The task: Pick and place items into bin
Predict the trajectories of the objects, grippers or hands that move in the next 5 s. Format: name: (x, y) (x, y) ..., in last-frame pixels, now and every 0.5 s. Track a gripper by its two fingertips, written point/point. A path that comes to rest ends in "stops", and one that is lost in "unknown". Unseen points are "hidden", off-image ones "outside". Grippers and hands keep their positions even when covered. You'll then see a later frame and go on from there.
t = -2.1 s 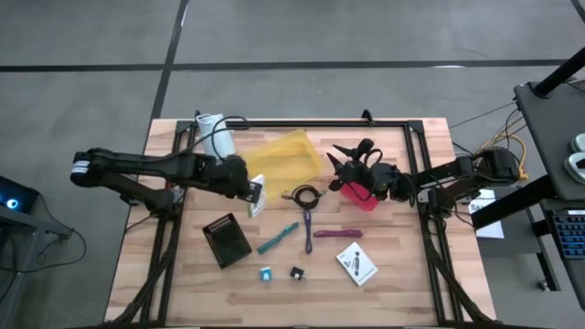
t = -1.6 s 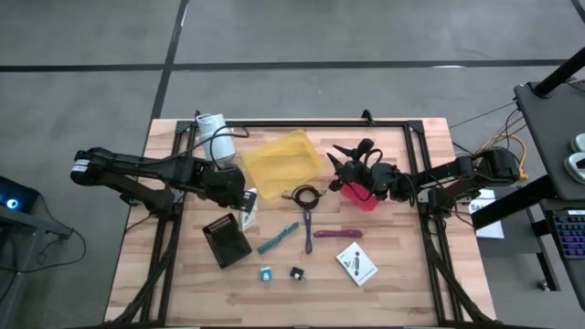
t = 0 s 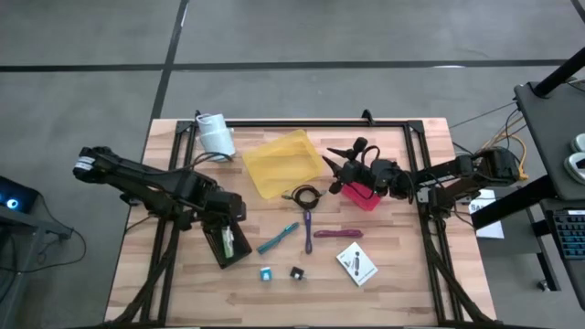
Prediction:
robot's left gripper: (224, 228)/(225, 228) (222, 229)/(224, 229) (220, 230)/(226, 230) (222, 231)/(227, 231) (246, 213)/(249, 217) (275, 207)/(274, 213) (272, 203)/(271, 209) stops
robot's right gripper: (322, 155)/(325, 149) (322, 155)/(325, 149) (322, 155)/(325, 149) (322, 155)/(325, 149) (322, 157)/(325, 151) (320, 163)/(323, 158) (322, 201)/(323, 195) (329, 219)/(332, 211) (331, 257)/(339, 248) (338, 272)/(347, 263) (337, 269)/(345, 260)

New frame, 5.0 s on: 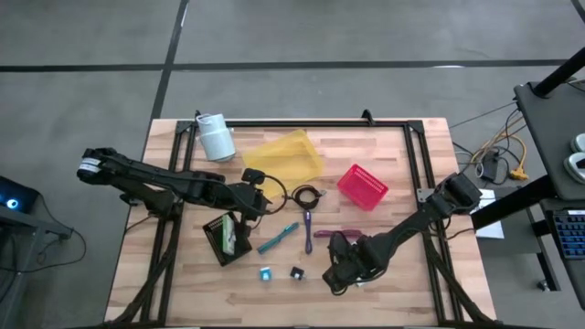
flat white product box: (356, 264) (356, 263) (356, 260) (357, 260) (356, 261) (347, 260) (335, 251) (321, 246) (307, 258) (302, 267) (299, 262)
robot's left gripper: (271, 203)/(270, 208) (271, 203)/(270, 208) (271, 203)/(270, 208) (271, 203)/(270, 208) (271, 203)/(270, 208) (271, 203)/(270, 208) (271, 205)/(270, 211) (276, 207)/(274, 213) (276, 225)/(273, 231) (273, 241)/(268, 246) (289, 234)/(284, 239)
robot's right gripper: (337, 269)/(345, 260) (337, 272)/(346, 264) (338, 271)/(347, 264) (344, 269)/(348, 265) (347, 268)/(348, 268) (337, 267)/(337, 267) (325, 253)/(325, 253) (313, 256)/(313, 256) (303, 274)/(303, 274) (308, 293)/(308, 293) (305, 276)/(305, 276)

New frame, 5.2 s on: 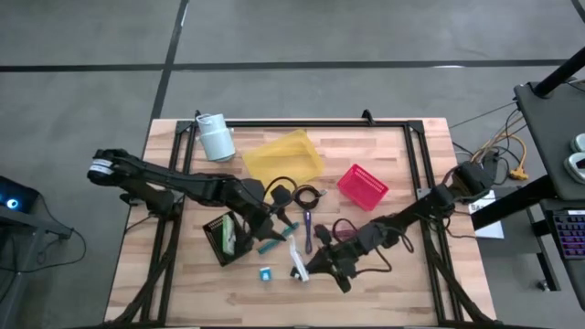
flat white product box: (298, 260) (296, 254) (294, 250) (294, 250) (292, 246) (284, 235) (268, 217) (249, 211) (235, 216) (231, 224) (228, 231)
robot's left gripper: (295, 228)/(287, 238) (296, 229)/(286, 243) (298, 233)/(287, 246) (296, 236)/(291, 242) (292, 239)/(291, 240) (280, 228)/(279, 229) (261, 210)/(260, 211) (242, 207)/(242, 208) (232, 213)/(233, 214) (231, 223)/(232, 224) (229, 230)/(230, 230)
robot's right gripper: (304, 274)/(304, 274) (303, 270)/(303, 270) (299, 261)/(299, 261) (300, 260)/(300, 260) (298, 256)/(298, 254) (313, 250)/(309, 241) (325, 244)/(322, 237) (321, 238)/(319, 233) (317, 224)/(315, 220) (315, 212)/(314, 208) (315, 206)/(314, 202)

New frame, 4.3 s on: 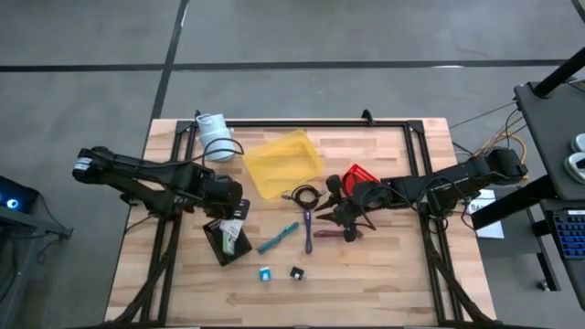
flat white product box: (232, 221) (229, 228) (226, 236) (225, 239) (225, 239) (226, 239) (226, 239) (226, 239) (226, 236) stops
robot's left gripper: (230, 217)/(232, 217) (231, 229)/(232, 229) (223, 231)/(225, 231) (223, 233)/(224, 233) (222, 235)/(223, 236) (216, 222)/(216, 223) (230, 214)/(229, 214) (226, 222)/(225, 223) (227, 218)/(226, 219) (229, 224)/(228, 224) (232, 221)/(226, 227)
robot's right gripper: (316, 217)/(314, 212) (315, 207)/(314, 203) (315, 206)/(314, 202) (316, 206)/(315, 202) (316, 206)/(315, 203) (315, 206)/(314, 202) stops

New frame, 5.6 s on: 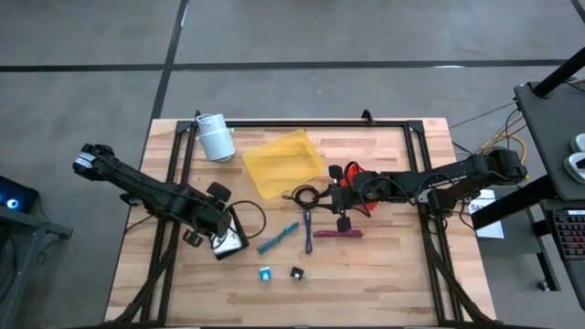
maroon plastic knife: (338, 234) (338, 234) (338, 234) (338, 234) (338, 234) (338, 235) (338, 236) (339, 238) (334, 240) (322, 234) (314, 224)
robot's left gripper: (221, 214)/(215, 223) (239, 211)/(237, 221) (254, 210)/(254, 221) (260, 210)/(260, 221) (260, 208)/(260, 219) (259, 208)/(259, 220) (259, 207)/(260, 218) stops
robot's right gripper: (312, 204)/(312, 200) (312, 204)/(312, 200) (324, 214)/(323, 210) (339, 234)/(336, 222) (349, 235)/(347, 224) (352, 237)/(350, 226) (354, 238)/(352, 231) (354, 236)/(353, 233) (350, 235)/(349, 234) (336, 229)/(336, 228) (329, 221)/(329, 220)

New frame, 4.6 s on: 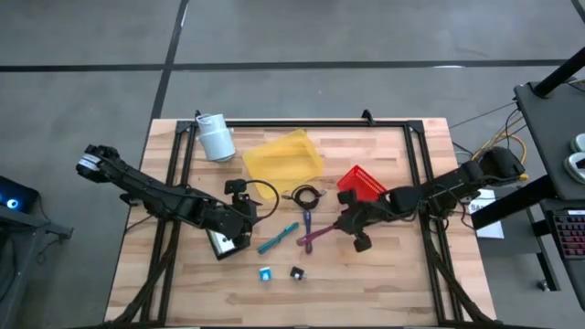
maroon plastic knife: (320, 232) (313, 222) (307, 206) (303, 186) (296, 168) (291, 157) (291, 153) (290, 154) (292, 158) stops
robot's right gripper: (334, 227)/(334, 226) (328, 218)/(328, 217) (323, 203)/(322, 202) (318, 186)/(318, 185) (309, 172)/(309, 171) (302, 159)/(302, 158) (308, 155)/(308, 154) (306, 152)/(305, 151) (302, 149)/(301, 145) (306, 154)/(306, 148) (319, 206)/(315, 201)

